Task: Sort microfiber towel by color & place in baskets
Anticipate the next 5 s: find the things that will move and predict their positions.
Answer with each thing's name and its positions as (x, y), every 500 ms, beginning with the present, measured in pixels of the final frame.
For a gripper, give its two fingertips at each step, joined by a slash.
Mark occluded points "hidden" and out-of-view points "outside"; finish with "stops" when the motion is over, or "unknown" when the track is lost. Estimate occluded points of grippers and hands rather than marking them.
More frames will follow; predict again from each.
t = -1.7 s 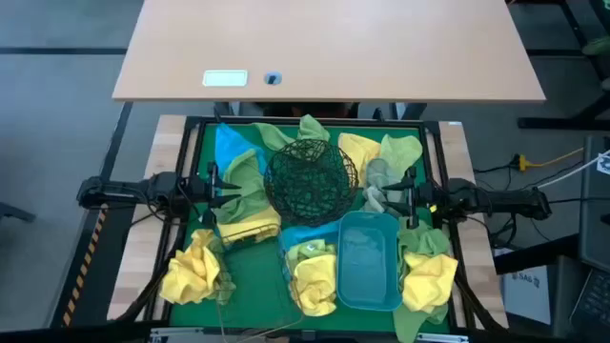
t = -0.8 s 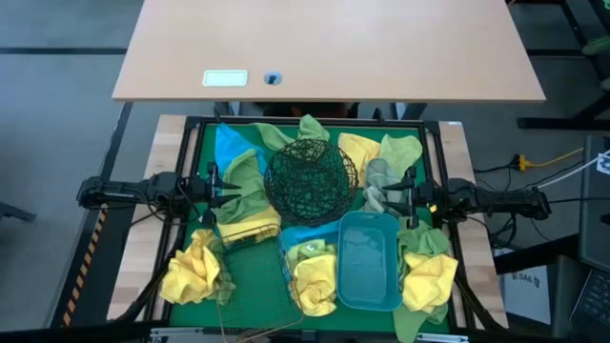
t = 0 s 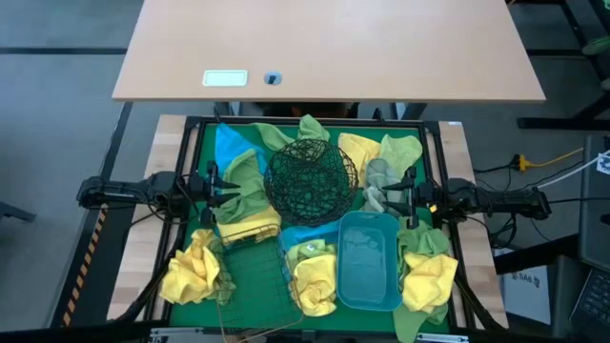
green towel: (241, 189) (241, 189) (241, 189) (241, 189) (241, 189) (241, 189) (241, 189) (241, 188) (238, 182) (243, 159) (264, 145)
robot's left gripper: (240, 188)/(240, 194) (233, 173)/(233, 179) (229, 158)/(230, 163) (221, 147)/(225, 155) (225, 147)/(232, 154) (229, 161)/(235, 168) (229, 166)/(236, 173) (235, 171)/(238, 174) (235, 150)/(235, 150) (234, 126)/(234, 126) (255, 103)/(255, 103)

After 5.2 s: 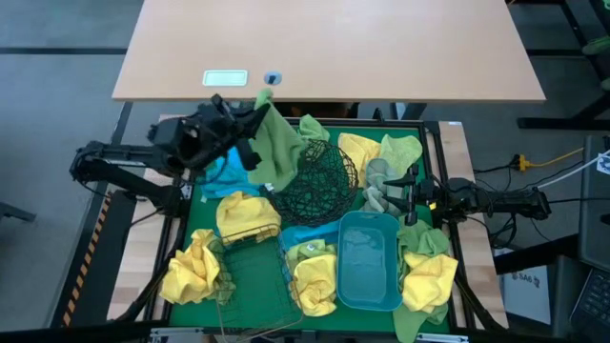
green towel: (275, 145) (305, 151) (307, 174) (312, 183) (312, 184) (312, 184) (312, 187) stops
robot's left gripper: (271, 104)/(271, 104) (308, 120)/(308, 120) (326, 155)/(326, 155) (324, 179)/(324, 179) (318, 182)/(318, 184) (319, 179)/(321, 186) (326, 173)/(329, 180) (327, 169)/(330, 176) stops
robot's right gripper: (382, 197)/(383, 183) (382, 197)/(383, 184) (382, 197)/(383, 184) (392, 187)/(392, 174) (407, 177)/(410, 165) (395, 181)/(401, 171) (389, 185)/(396, 176) (387, 187)/(394, 177) (387, 190)/(391, 184) (389, 185)/(389, 185) (384, 164)/(385, 164)

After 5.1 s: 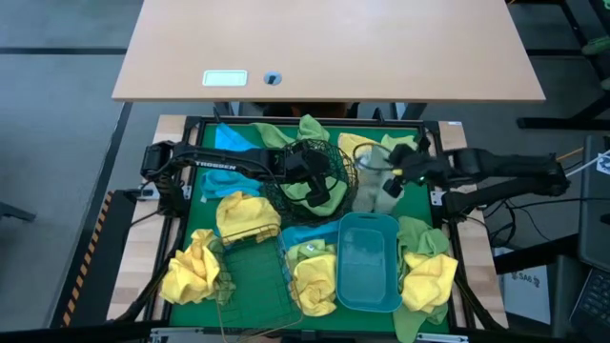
grey-green towel: (376, 182) (357, 177) (338, 172) (320, 170) (306, 179) (310, 183) stops
robot's left gripper: (327, 168)/(330, 175) (314, 155)/(317, 163) (286, 145)/(289, 154) (265, 145)/(268, 153) (253, 150)/(255, 158) (239, 160)/(242, 168) (225, 172)/(229, 178) (227, 177)/(229, 183) (227, 179)/(229, 186) (230, 179)/(230, 180) (235, 177)/(235, 177)
robot's right gripper: (384, 157)/(384, 157) (377, 127)/(377, 126) (363, 120)/(363, 119) (319, 134)/(319, 133) (307, 165)/(307, 165) (310, 179)/(310, 179) (310, 185)/(312, 175) (313, 186)/(315, 173) (313, 185)/(316, 172) (318, 178)/(320, 163) (327, 170)/(330, 155)

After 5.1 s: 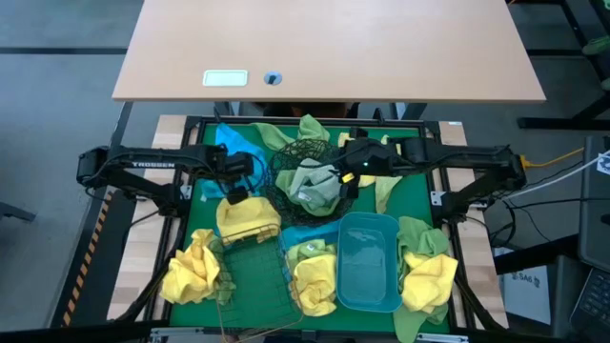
blue towel: (232, 180) (238, 173) (249, 175) (260, 180) (262, 220) (255, 259) (249, 278) stops
robot's left gripper: (239, 174)/(239, 175) (255, 160)/(255, 160) (262, 149)/(262, 149) (258, 147)/(258, 147) (255, 199)/(255, 199) (257, 262)/(257, 262) (248, 270)/(248, 270) (255, 275)/(255, 275) (258, 274)/(259, 279) (268, 271)/(272, 280) (302, 255)/(306, 264)
robot's right gripper: (330, 170)/(333, 154) (343, 172)/(347, 158) (359, 167)/(365, 154) (368, 166)/(375, 154) (368, 166)/(376, 154) (368, 166)/(376, 154) (371, 168)/(379, 156) (377, 167)/(384, 155) (375, 174)/(382, 162) stops

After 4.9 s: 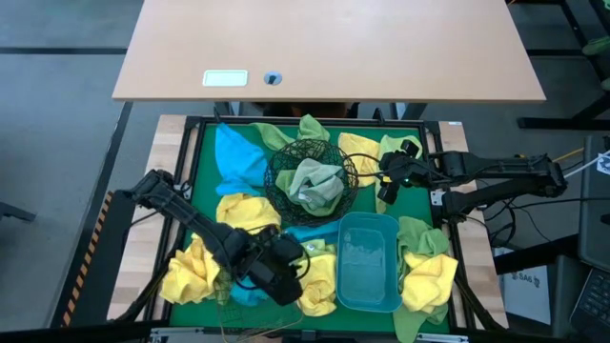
yellow towel: (315, 284) (315, 284) (315, 284) (315, 284) (316, 282) (329, 271) (344, 256) (358, 239) (365, 245) (363, 268) (364, 268)
robot's left gripper: (298, 257)/(302, 266) (314, 254)/(317, 262) (316, 252)/(318, 261) (307, 258)/(309, 266) (317, 266)/(318, 267) (346, 256)/(346, 256) (373, 224)/(373, 224) (386, 199)/(386, 199) (379, 229)/(379, 229) (373, 251)/(373, 251) (372, 246)/(372, 251)
robot's right gripper: (375, 175)/(381, 162) (375, 176)/(381, 163) (375, 176)/(381, 163) (375, 176)/(381, 163) (378, 179)/(383, 166) (389, 175)/(395, 162) (396, 175)/(401, 162) (396, 175)/(401, 162) (396, 175)/(401, 162) (395, 176)/(400, 163) (403, 218)/(400, 206)

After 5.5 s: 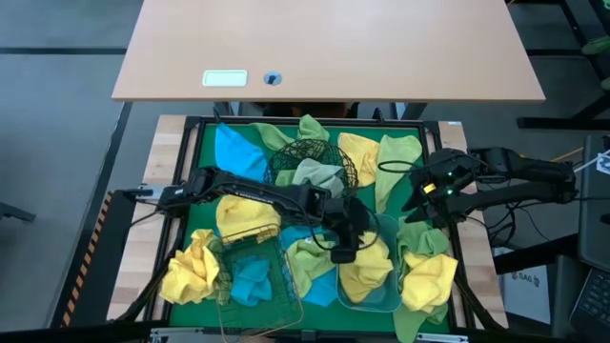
yellow towel: (428, 280) (428, 280) (427, 281) (425, 283) (424, 284) (424, 284) (422, 274) (403, 259) (393, 260) (385, 264) (378, 269)
robot's left gripper: (362, 235)/(362, 243) (355, 203)/(355, 211) (354, 201)/(353, 209) (354, 206)/(353, 213) (354, 206)/(353, 214) (347, 206)/(345, 213) (333, 197)/(331, 205) (327, 215)/(324, 222) (325, 220)/(322, 226) stops
robot's right gripper: (405, 223)/(403, 213) (412, 251)/(409, 239) (426, 282)/(423, 267) (417, 282)/(414, 267) (418, 275)/(417, 267) (421, 275)/(421, 274) (415, 266)/(415, 265) (400, 243)/(400, 242) (389, 202)/(389, 201) (383, 230)/(383, 229) (381, 247)/(381, 247)

